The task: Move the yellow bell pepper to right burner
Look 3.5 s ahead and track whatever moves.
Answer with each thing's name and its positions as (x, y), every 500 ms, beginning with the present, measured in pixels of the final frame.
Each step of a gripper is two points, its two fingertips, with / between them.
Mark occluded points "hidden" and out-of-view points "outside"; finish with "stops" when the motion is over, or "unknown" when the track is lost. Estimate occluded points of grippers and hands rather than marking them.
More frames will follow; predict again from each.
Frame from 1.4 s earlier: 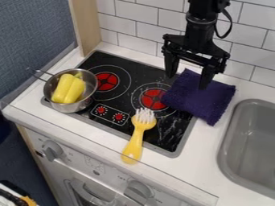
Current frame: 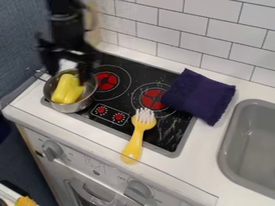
yellow bell pepper: (68, 88) (68, 88) (66, 89) (70, 88) (85, 70) (133, 58) (147, 72) (145, 81)
black robot gripper: (52, 74)/(83, 85) (43, 87)/(73, 94) (49, 92)/(77, 98) (55, 90)/(84, 97) (72, 70)/(100, 77) (120, 58)/(147, 65) (133, 72)/(160, 80) (131, 80)/(159, 87)

